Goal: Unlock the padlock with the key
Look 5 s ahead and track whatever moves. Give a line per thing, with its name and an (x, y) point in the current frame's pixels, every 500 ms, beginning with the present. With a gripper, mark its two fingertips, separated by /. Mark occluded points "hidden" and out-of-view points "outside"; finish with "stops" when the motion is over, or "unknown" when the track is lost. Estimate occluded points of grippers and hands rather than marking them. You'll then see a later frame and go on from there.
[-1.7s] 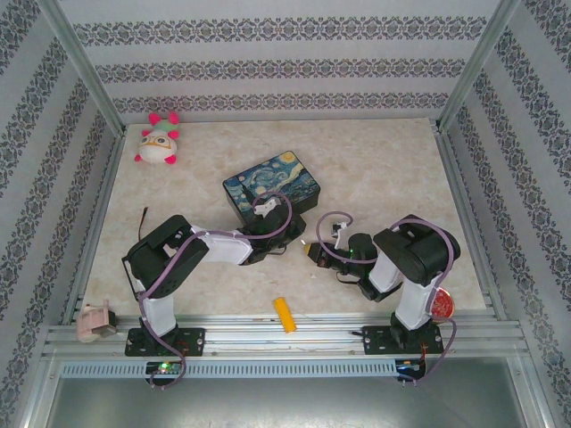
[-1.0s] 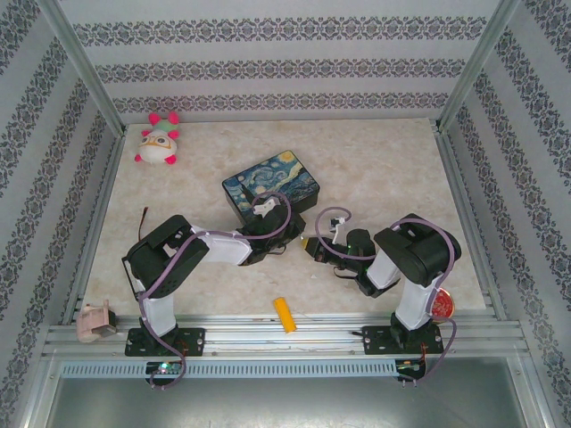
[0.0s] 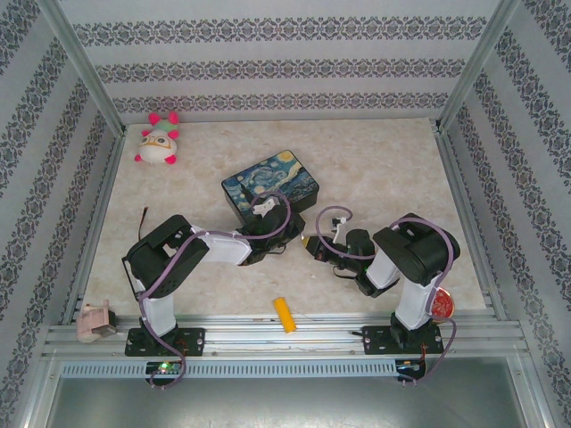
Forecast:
small silver key: (303, 239) (303, 238) (304, 237) (304, 235) (303, 232) (303, 230) (303, 229) (303, 228) stops
robot's left gripper: (295, 225)/(300, 221) (295, 224)/(300, 220) (297, 223)/(301, 219) (297, 223)/(301, 219) (297, 223)/(301, 219) (297, 222)/(302, 218) (297, 224)/(312, 212) (289, 219)/(304, 209) (288, 220)/(298, 214) stops
robot's right gripper: (305, 240)/(305, 240) (305, 238)/(305, 239) (306, 236)/(306, 236) (305, 235)/(305, 235) (304, 232)/(304, 232) (303, 231)/(303, 231) (303, 230)/(304, 230) (303, 230)/(303, 230) (302, 228)/(303, 229) (300, 224)/(301, 225) (300, 224)/(301, 224)

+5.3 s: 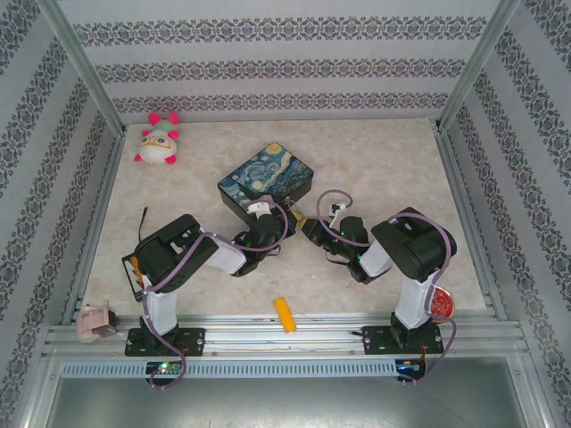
Starry Night tin box: (266, 184) (272, 188) (278, 193) stops
brass padlock: (294, 210) (298, 219) (302, 227) (302, 228) (303, 228) (303, 228) (302, 228) hidden hidden hidden hidden
small silver key: (302, 223) (305, 232) (308, 241) (308, 242) (309, 243) hidden hidden hidden hidden hidden hidden
robot's left gripper: (293, 214)/(293, 214) (297, 218)/(297, 218) (300, 231)/(300, 231) (300, 231)/(300, 231) (300, 230)/(300, 230) (300, 230)/(300, 230) (300, 230)/(300, 230) (300, 230)/(300, 230) (300, 230)/(300, 230) (300, 230)/(300, 230) (298, 231)/(304, 226)
robot's right gripper: (300, 223)/(301, 224) (305, 224)/(307, 227) (316, 223)/(320, 228) (330, 245)/(337, 245) (314, 250)/(321, 249) (305, 248)/(313, 244) (304, 247)/(313, 242) (305, 243)/(312, 239) (304, 243)/(311, 239) (306, 243)/(313, 240) (308, 240)/(309, 240)

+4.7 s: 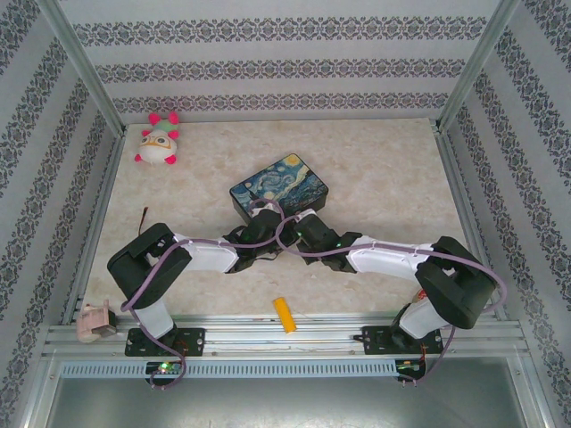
robot's left gripper: (300, 230)/(300, 230) (296, 232)/(306, 224) (294, 221)/(301, 215) (289, 223)/(302, 215) (277, 221)/(298, 208) (266, 215)/(288, 203) (237, 198)/(268, 190) (228, 188)/(261, 185) (228, 193)/(260, 191) (228, 196)/(259, 194) (226, 199)/(258, 197)
robot's right gripper: (308, 242)/(311, 241) (306, 240)/(306, 240) (303, 239)/(303, 239) (306, 232)/(306, 231) (303, 233)/(305, 233) (303, 237)/(309, 237) (306, 226)/(316, 226) (303, 225)/(314, 226) (299, 225)/(310, 225) (300, 225)/(307, 225) (302, 229)/(303, 229)

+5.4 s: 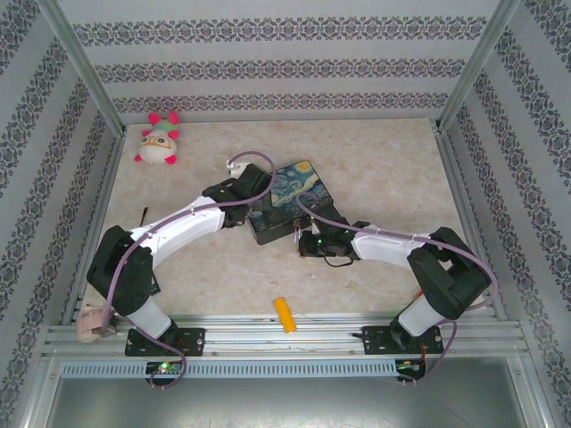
Starry Night tin box: (284, 201) (284, 201) (284, 201) (282, 200) (280, 198) (280, 197) (280, 196) (279, 194) (278, 192) stops
brass padlock: (299, 240) (299, 240) (299, 240) (298, 237) (298, 233) (298, 233) (299, 232) (298, 230) (296, 227) stops
small silver key: (302, 256) (300, 256) (298, 256) (297, 253) (296, 249) (296, 248) (296, 247) (294, 245) (292, 243) stops
robot's left gripper: (228, 195)/(260, 194) (233, 217)/(266, 216) (232, 224)/(263, 219) (229, 225)/(260, 221) (232, 222)/(264, 221) (250, 221)/(282, 229) (240, 226)/(271, 234) (234, 228)/(266, 233) stops
robot's right gripper: (302, 248)/(302, 248) (303, 248)/(303, 249) (302, 248)/(303, 248) (301, 245)/(301, 246) (300, 241)/(300, 241) (299, 240)/(299, 240) (301, 240)/(301, 241) (299, 238)/(299, 238) (298, 236)/(298, 236) stops

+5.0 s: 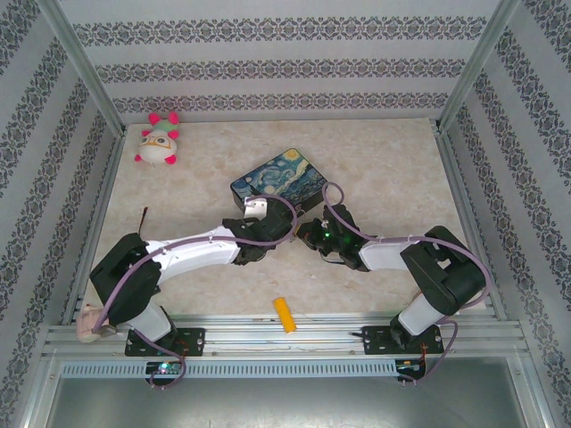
brass padlock: (297, 225) (297, 225) (296, 224) (297, 221) (298, 218) (299, 215) (300, 214) (301, 214) (301, 214) (301, 213) (306, 212)
small silver key: (292, 239) (291, 238) (291, 237) (291, 234) (291, 230) (291, 228) (292, 226) (292, 226) (292, 226) (292, 225) (296, 222)
robot's left gripper: (232, 225)/(264, 229) (239, 214)/(271, 214) (232, 214)/(263, 209) (235, 215)/(262, 210) (235, 215)/(261, 209) (233, 216)/(260, 210) (233, 216)/(259, 210) (232, 216)/(259, 210) stops
robot's right gripper: (298, 232)/(298, 232) (297, 232)/(297, 233) (296, 232)/(297, 232) (297, 229)/(297, 229) (296, 224)/(297, 224) (299, 220)/(299, 221) stops

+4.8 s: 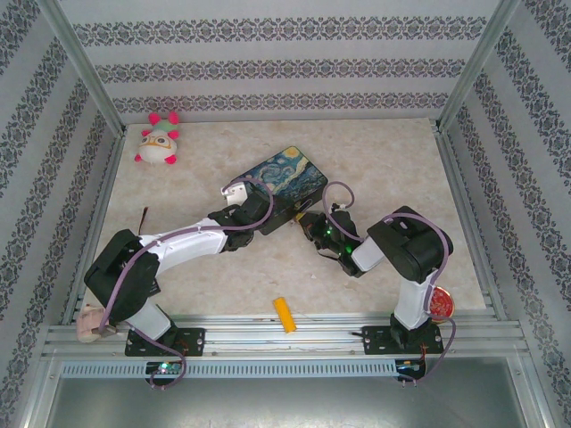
brass padlock: (302, 212) (312, 211) (319, 211) (335, 208) (342, 229) (326, 237) (316, 247) stops
small silver key: (292, 223) (302, 220) (307, 220) (325, 219) (337, 245) (325, 252) (317, 261) stops
robot's left gripper: (231, 216)/(256, 210) (224, 215)/(246, 209) (219, 215)/(239, 208) (221, 205)/(234, 201) (232, 194)/(245, 189) (228, 182)/(243, 175) (215, 192)/(240, 178) (204, 199)/(229, 185) (194, 200)/(219, 184) (173, 200)/(201, 185) (149, 221)/(180, 208)
robot's right gripper: (300, 218)/(300, 218) (310, 216)/(310, 216) (315, 217)/(315, 217) (332, 214)/(333, 214) (340, 237)/(341, 238) (327, 244)/(328, 245) (317, 253)/(318, 253) (313, 258)/(317, 259) (316, 249)/(327, 251) (336, 227)/(351, 229) (361, 216)/(393, 222)

